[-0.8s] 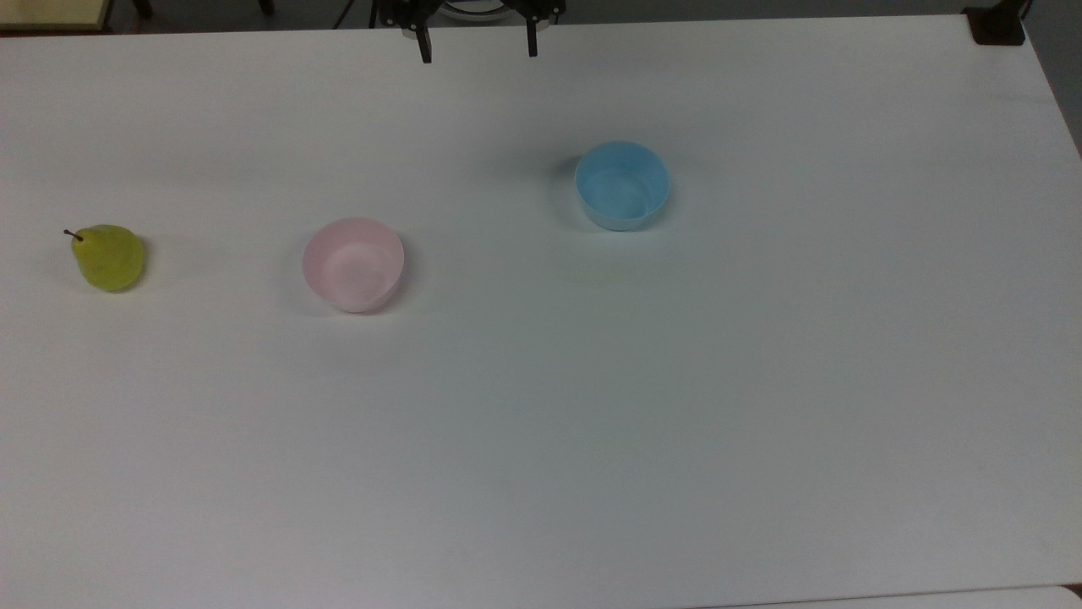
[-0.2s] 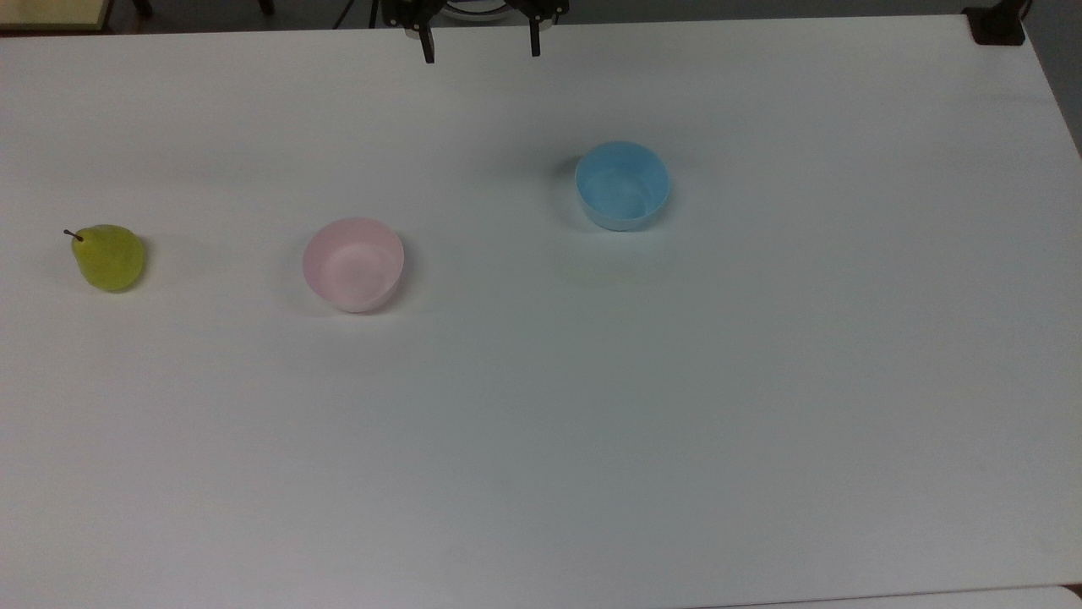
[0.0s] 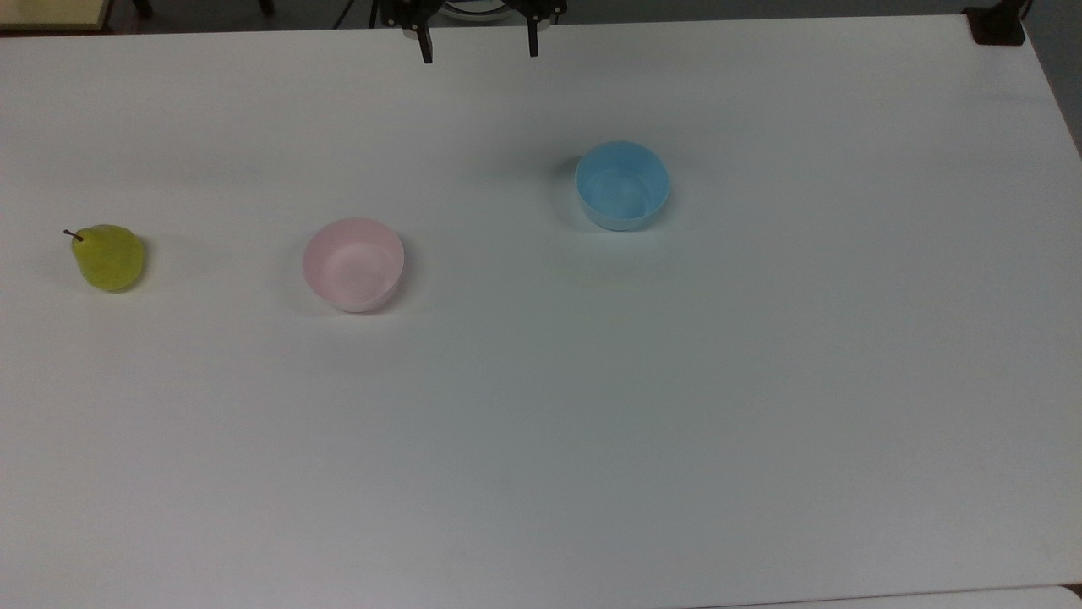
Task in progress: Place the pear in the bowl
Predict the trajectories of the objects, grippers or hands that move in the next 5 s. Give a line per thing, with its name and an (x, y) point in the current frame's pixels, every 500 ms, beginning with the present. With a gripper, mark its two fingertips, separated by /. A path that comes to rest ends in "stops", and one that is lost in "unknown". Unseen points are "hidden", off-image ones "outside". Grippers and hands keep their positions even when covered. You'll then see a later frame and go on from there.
green pear: (110, 257) (110, 257) (110, 257) (110, 257) (110, 257) (110, 257) (106, 257) (105, 234) (95, 210) (152, 189) (232, 184)
gripper: (431, 57)/(526, 50) (348, 58)/(445, 44) (173, 74)/(271, 73) (88, 149)/(177, 154) (88, 218)/(169, 225) (47, 226)/(127, 239) (75, 261)/(126, 269) (78, 239)/(126, 246) (60, 215)/(114, 221) (103, 187)/(162, 189) (201, 183)/(259, 183)

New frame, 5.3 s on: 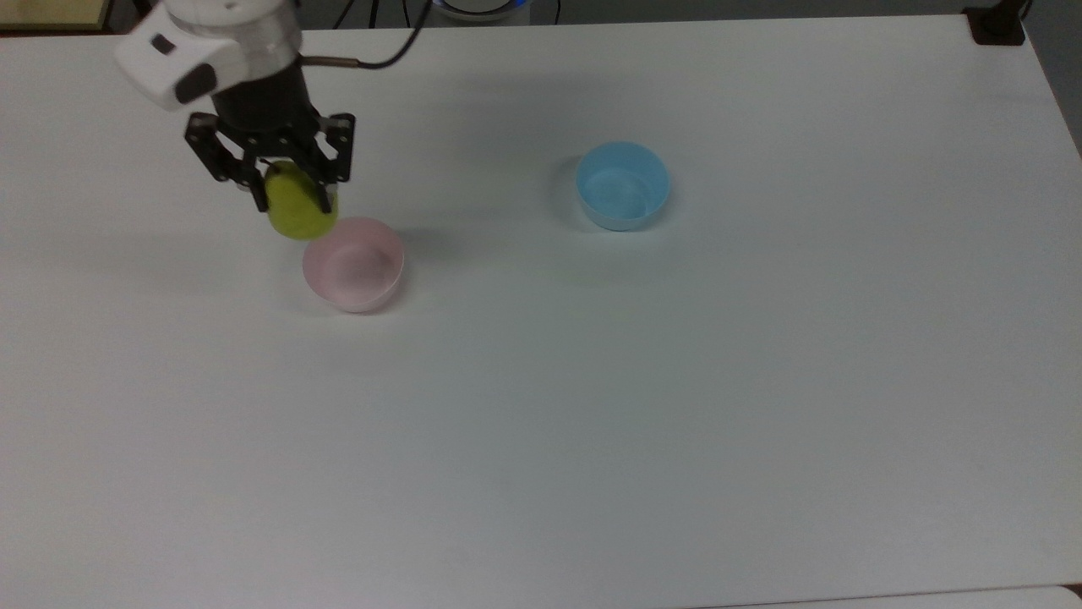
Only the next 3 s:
green pear: (299, 200) (326, 235) (346, 265) (353, 272) stops
gripper: (265, 205)/(320, 205) (299, 241)/(348, 240) (321, 271)/(368, 272) (312, 271)/(386, 272) (293, 250)/(374, 253) (261, 145)/(353, 152) (294, 15)/(392, 16)

